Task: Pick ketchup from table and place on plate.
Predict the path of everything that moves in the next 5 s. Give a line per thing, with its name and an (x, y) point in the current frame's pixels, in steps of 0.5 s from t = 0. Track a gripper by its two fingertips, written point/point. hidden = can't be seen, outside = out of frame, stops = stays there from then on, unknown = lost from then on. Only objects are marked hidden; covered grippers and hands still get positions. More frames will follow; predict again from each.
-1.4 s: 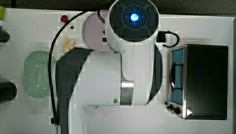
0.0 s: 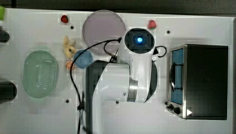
red ketchup bottle: hidden hidden hidden (119, 68) (119, 67) (121, 68) hidden hidden (110, 47) (109, 42) (108, 40)
robot gripper: (121, 58)/(139, 63) (118, 62)/(135, 65) (114, 65)/(130, 68) (112, 67)/(126, 69) (114, 66)/(125, 68) (115, 67)/(127, 69) (114, 60)/(127, 62) (107, 48)/(121, 49) (103, 43)/(117, 44) (103, 40)/(115, 41) (103, 38)/(114, 39)

